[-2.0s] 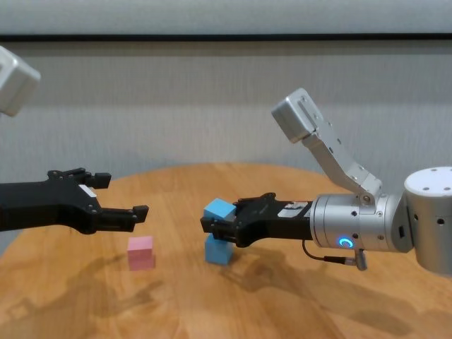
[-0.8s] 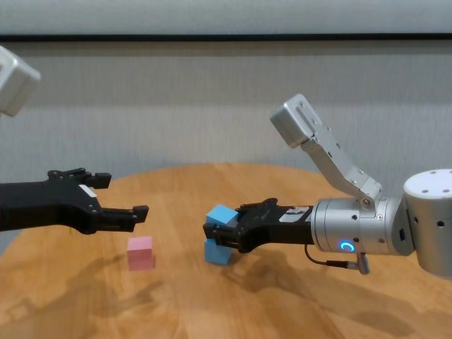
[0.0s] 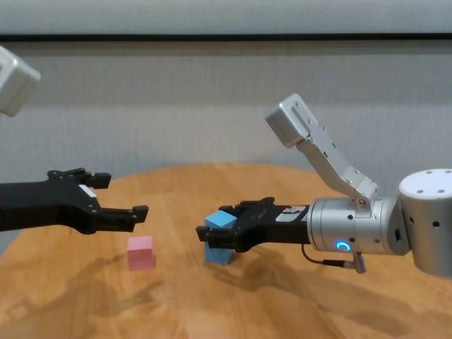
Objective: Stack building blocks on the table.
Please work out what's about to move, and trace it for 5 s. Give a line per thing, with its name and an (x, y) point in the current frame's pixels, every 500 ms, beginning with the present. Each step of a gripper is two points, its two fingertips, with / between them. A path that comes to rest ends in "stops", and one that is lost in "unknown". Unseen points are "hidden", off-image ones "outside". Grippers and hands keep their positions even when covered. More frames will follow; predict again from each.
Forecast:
robot's left gripper: (111, 174)/(145, 204) (111, 174)/(145, 204) (111, 174)/(145, 204) (109, 175)/(143, 205) (88, 183)/(123, 212) (82, 195)/(117, 221) (108, 214)/(142, 239) (122, 227)/(155, 252) (126, 231)/(159, 256) (129, 234)/(162, 260) (133, 237)/(166, 262)
robot's right gripper: (195, 225)/(216, 209) (212, 184)/(244, 162) (268, 149)/(306, 125) (290, 154)/(329, 129) stops

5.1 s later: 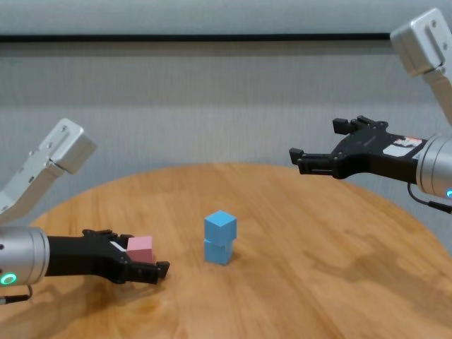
pink cube: (141, 253) (141, 253) (141, 253) (145, 254) (147, 247) (153, 209) (163, 181) (193, 185) (216, 189) (225, 194) (222, 200)
robot's left gripper: (134, 237)/(167, 262) (137, 239)/(170, 264) (140, 241)/(170, 264) (144, 244)/(165, 260) (141, 229)/(159, 242) (146, 184)/(164, 198) (170, 168)/(188, 184) (198, 171)/(216, 187) (218, 177)/(237, 193) (224, 183)/(243, 198) (223, 187)/(243, 202)

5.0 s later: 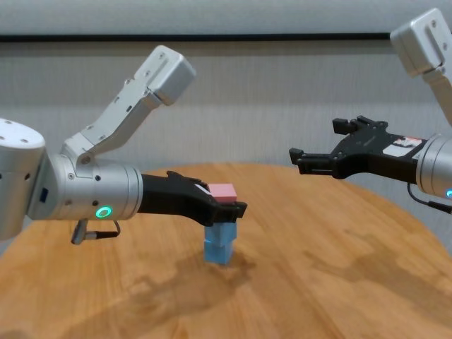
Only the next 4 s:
robot's left gripper: (223, 187)/(243, 202) (226, 189)/(246, 203) (226, 191)/(246, 204) (224, 190)/(244, 203) (223, 189)/(244, 203) (219, 182)/(249, 201) (197, 150)/(234, 171) (146, 126)/(183, 147) (124, 126)/(161, 148)

